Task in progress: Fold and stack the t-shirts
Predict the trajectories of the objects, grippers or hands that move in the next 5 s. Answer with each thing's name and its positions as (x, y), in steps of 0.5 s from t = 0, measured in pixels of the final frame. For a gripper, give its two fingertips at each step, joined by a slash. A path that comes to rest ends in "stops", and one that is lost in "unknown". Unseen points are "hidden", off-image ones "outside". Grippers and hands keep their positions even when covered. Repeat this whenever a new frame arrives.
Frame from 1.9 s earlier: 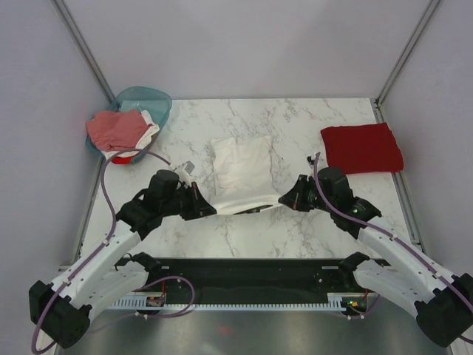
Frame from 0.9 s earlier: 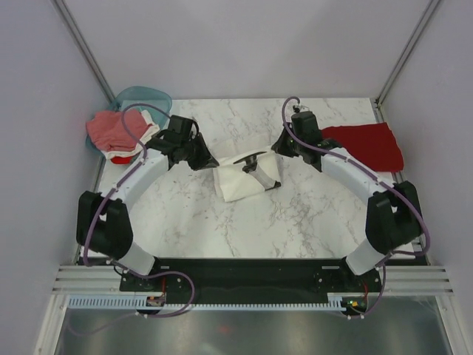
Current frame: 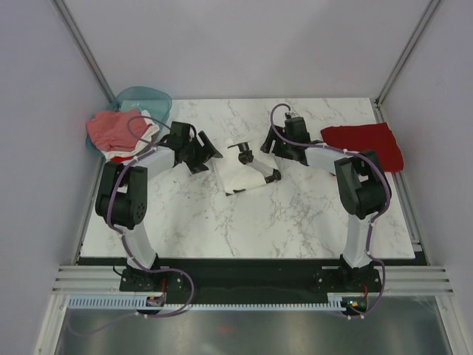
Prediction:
white t-shirt with black print: (245, 165) (246, 170) (247, 175) stops
robot's left gripper: (209, 167)/(222, 156) (219, 182)/(227, 176) (210, 193)/(223, 185) (216, 175)/(230, 167) (220, 161)/(228, 156) (224, 162)/(227, 159) stops
robot's right gripper: (262, 149)/(277, 153) (267, 169)/(271, 171) (266, 177)/(283, 181) (267, 164)/(281, 167) (268, 154)/(275, 156) (268, 156)/(272, 157) (262, 157)/(277, 162) (269, 153)/(290, 159) (268, 147)/(289, 151) (267, 156)/(285, 159) (288, 142)/(307, 147)

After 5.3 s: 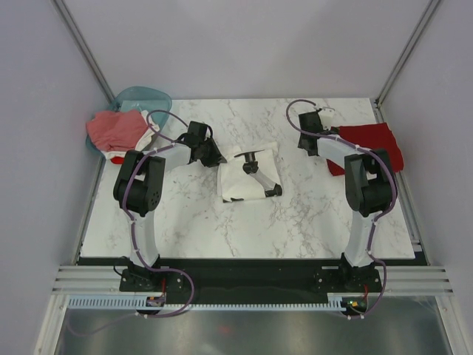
white t-shirt with black print: (250, 174) (250, 174) (250, 174) (249, 174) (247, 174) (247, 174) (247, 174) (246, 174) (245, 176) (256, 177) (287, 174)
dark red folded t-shirt: (361, 148) (361, 148) (360, 149) (349, 151) (330, 154) stops
robot's left gripper: (223, 163)/(226, 161) (223, 163)/(226, 162) (223, 163)/(226, 162) (223, 163)/(225, 162) (220, 163)/(222, 161) (219, 162)/(222, 161) (219, 162)/(222, 161) (219, 162)/(221, 161) (220, 162)/(221, 161) (227, 163)/(228, 163) (260, 173)/(262, 172)
robot's right gripper: (309, 145)/(329, 149) (321, 149)/(339, 149) (333, 153)/(333, 153) (320, 158)/(320, 158) (286, 160)/(298, 160) (262, 153)/(281, 154) (263, 151)/(278, 154) (262, 150)/(269, 152) (263, 153)/(263, 153) (269, 149)/(269, 149) (306, 146)/(306, 146)

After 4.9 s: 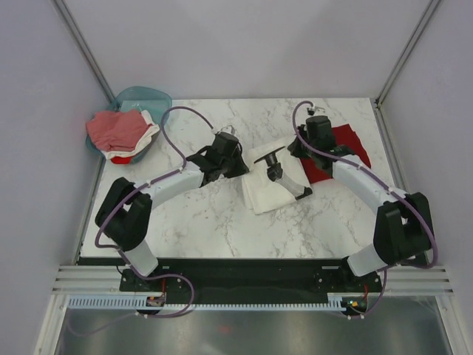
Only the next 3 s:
white t-shirt with black print: (276, 176) (322, 168) (331, 158) (331, 152) stops
robot's left gripper: (246, 170)/(247, 170) (298, 164)/(299, 164) (310, 146)/(311, 146) (301, 134)/(308, 134) (280, 137)/(298, 133) (308, 163)/(319, 163) (311, 167)/(316, 167)
robot's right gripper: (291, 148)/(291, 148) (340, 144)/(340, 144) (356, 128)/(356, 128) (345, 117)/(360, 129) (355, 118)/(364, 126) (359, 149)/(359, 149) (366, 153)/(366, 154)

